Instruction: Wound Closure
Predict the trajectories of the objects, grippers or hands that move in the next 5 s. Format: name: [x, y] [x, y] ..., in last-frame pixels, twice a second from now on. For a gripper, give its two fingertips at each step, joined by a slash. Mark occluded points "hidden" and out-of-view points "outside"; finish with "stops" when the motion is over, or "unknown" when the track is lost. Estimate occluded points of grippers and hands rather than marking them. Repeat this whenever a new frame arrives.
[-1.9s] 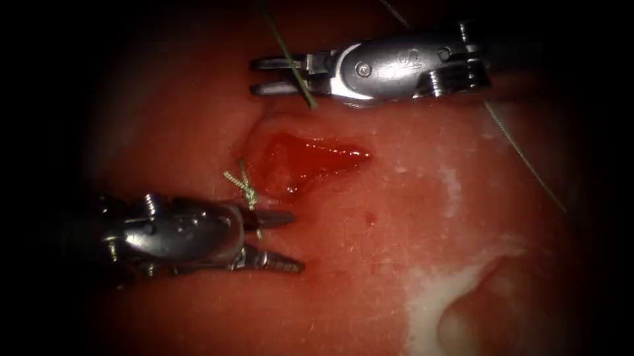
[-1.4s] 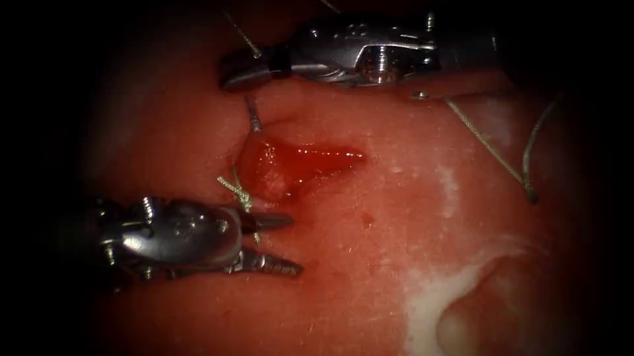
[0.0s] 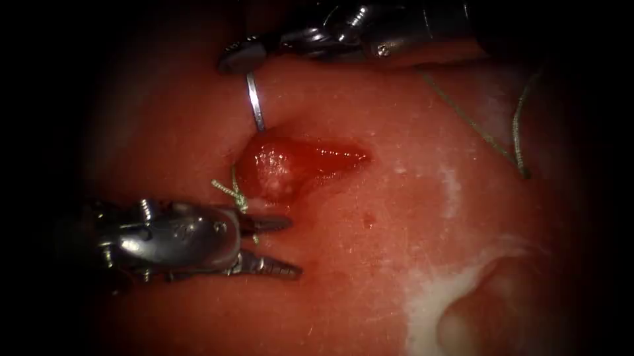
curved suture needle: [256, 111] [257, 109] [258, 109] [267, 111] [266, 117] [268, 122] [269, 138] [288, 186] [284, 158] [289, 164] [297, 179]
green suture thread: [426, 79] [425, 78] [421, 74] [421, 67] [421, 67] [417, 70] [411, 69] [322, 69] [322, 64] [317, 67] [317, 67]
left gripper: [292, 223]/[301, 273] [294, 224]/[303, 275] [295, 226]/[304, 277] [295, 227]/[304, 278] [295, 228]/[304, 279] [296, 229]/[305, 280] [296, 229]/[305, 281] [296, 229]/[305, 281] [296, 229]/[305, 281] [296, 229]/[305, 281] [321, 230]/[323, 288]
right gripper: [220, 55]/[220, 66] [222, 50]/[222, 61] [220, 48]/[220, 57] [233, 58]/[232, 66] [228, 70]/[228, 77] [232, 93]/[233, 100] [236, 132]/[238, 137] [233, 141]/[241, 164] [238, 76]/[242, 120] [239, 97]/[240, 115] [278, 94]/[280, 121]

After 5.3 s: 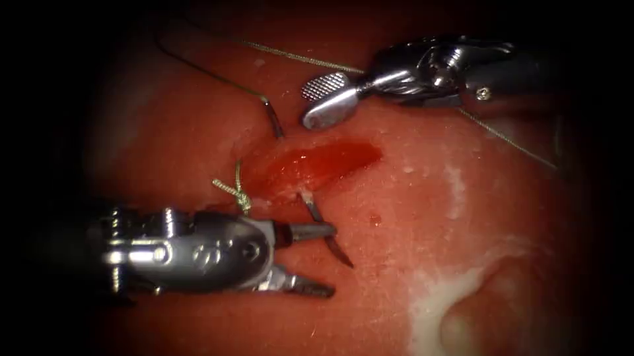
curved suture needle: [302, 188] [302, 185] [302, 183] [304, 198] [302, 210] [313, 222] [318, 213] [311, 149] [294, 150] [283, 154] [290, 161]
green suture thread: [317, 67] [317, 67] [317, 67] [311, 72] [307, 79] [326, 85] [318, 89] [300, 90] [290, 95] [282, 99] [282, 99]
left gripper: [336, 230]/[334, 293] [339, 215]/[340, 274] [342, 200]/[346, 256] [338, 222]/[342, 242] [323, 228]/[329, 247] [330, 240]/[339, 259] [332, 235]/[338, 260] [326, 200]/[326, 236] [308, 209]/[308, 240] [297, 222]/[297, 248] [304, 234]/[305, 256]
right gripper: [302, 92]/[304, 125] [304, 95]/[306, 128] [306, 98]/[308, 132] [312, 114]/[314, 142] [305, 152]/[308, 164] [291, 185]/[294, 196] [299, 162]/[300, 172] [308, 147]/[309, 161] [335, 114]/[336, 144] [343, 94]/[345, 129] [296, 112]/[300, 128]

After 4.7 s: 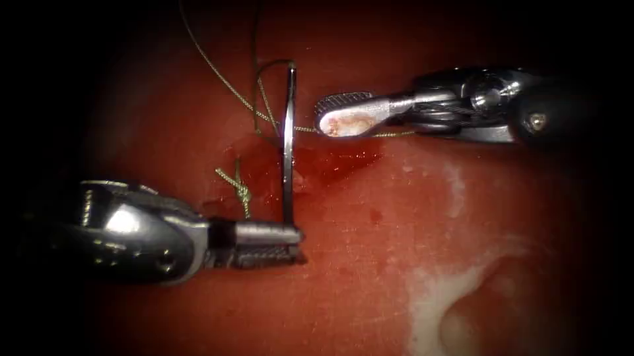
curved suture needle: [289, 161] [291, 161] [294, 161] [305, 176] [323, 181] [329, 166] [330, 149] [324, 141] [312, 133] [287, 124] [283, 124]
green suture thread: [282, 99] [282, 99] [282, 99] [282, 101] [284, 102] [287, 102] [289, 99] [282, 104] [278, 110] stops
left gripper: [302, 234]/[303, 256] [305, 234]/[306, 256] [308, 235]/[309, 256] [305, 215]/[308, 273] [292, 207]/[294, 284] [275, 199]/[276, 228] [290, 195]/[290, 207] [289, 184]/[288, 191] [286, 183]/[284, 189] [283, 184]/[281, 190] [282, 186]/[280, 193]
right gripper: [315, 107]/[319, 127] [284, 115]/[287, 130] [263, 123]/[265, 133] [267, 127]/[270, 141] [282, 116]/[285, 136] [291, 91]/[293, 112] [294, 69]/[295, 91] [288, 57]/[289, 80] [278, 48]/[277, 74] [254, 42]/[254, 67] [253, 42]/[254, 66]

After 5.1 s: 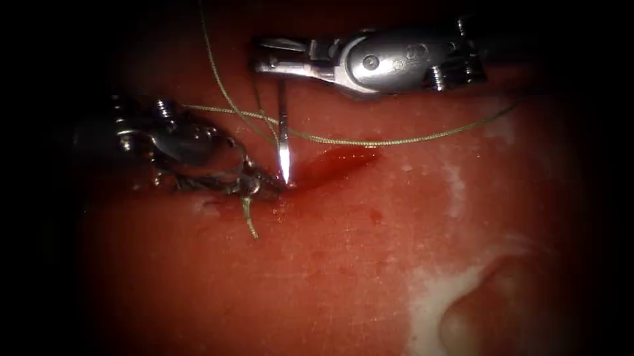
curved suture needle: [283, 125] [284, 143] [291, 145] [287, 154] [286, 159] [284, 163] [284, 169] [286, 177] [286, 188] [289, 196] [293, 200]
green suture thread: [277, 114] [272, 121] [267, 123] [263, 127] [259, 128] [255, 130] stops
left gripper: [282, 187]/[280, 194] [281, 188]/[279, 195] [297, 220]/[297, 229] [301, 268]/[300, 277] [301, 272]/[300, 280] [301, 276]/[299, 284] [301, 279]/[299, 286] [300, 281]/[298, 288] [295, 281]/[293, 288] [291, 280]/[289, 287] [288, 276]/[286, 283]
right gripper: [255, 43]/[256, 66] [252, 71]/[253, 96] [257, 75]/[257, 102] [251, 86]/[252, 113] [247, 88]/[249, 114] [243, 91]/[246, 115] [240, 95]/[243, 118] [238, 102]/[240, 123] [234, 117]/[236, 137] [238, 130]/[240, 150] [243, 136]/[245, 155]

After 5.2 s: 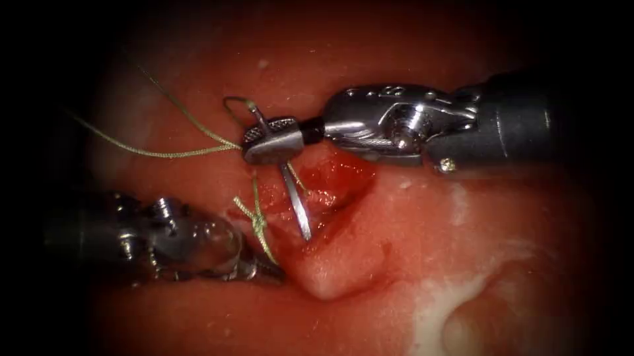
curved suture needle: [294, 201] [295, 206] [300, 222] [313, 208] [324, 211] [325, 212] [306, 216] [282, 220] [285, 213] [290, 206] hidden
green suture thread: [253, 133] [253, 134] [256, 127] [260, 127] [269, 127] [269, 127] [265, 128] [260, 131] [263, 132] [266, 132] [272, 126]
left gripper: [286, 275]/[284, 282] [283, 274]/[281, 281] [282, 263]/[280, 275] [300, 250]/[298, 278] [310, 249]/[306, 299] [346, 258]/[338, 314] [352, 255]/[349, 297] [350, 250]/[353, 274] [351, 225]/[353, 247] [348, 198]/[351, 220] [323, 151]/[327, 171]
right gripper: [244, 138]/[246, 157] [244, 150]/[247, 169] [253, 184]/[256, 199] [272, 125]/[274, 167] [326, 105]/[327, 149] [339, 109]/[345, 154] [354, 124]/[363, 174] [373, 139]/[384, 196] [325, 181]/[350, 244] [293, 189]/[305, 249] [287, 189]/[293, 249]

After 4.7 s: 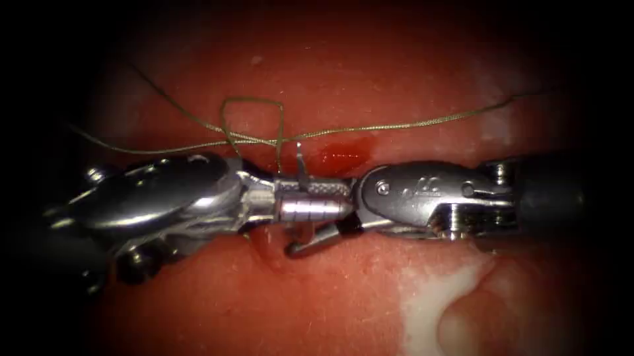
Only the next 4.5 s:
green suture thread: [267, 132] [275, 122] [283, 112] [288, 103] [282, 102] [279, 108] [273, 123] [267, 144] stops
left gripper: [347, 187]/[351, 209] [308, 127]/[311, 146] [269, 68]/[271, 83] [225, 19]/[225, 32] [172, 18]/[172, 29] outside outside outside outside outside
right gripper: [280, 193]/[287, 251] [291, 186]/[297, 247] [302, 180]/[307, 243] [309, 175]/[314, 240] [301, 178]/[305, 243] [290, 200]/[291, 229] [286, 233]/[301, 268] [288, 272]/[327, 341] [284, 222]/[299, 302] [290, 235]/[289, 263]

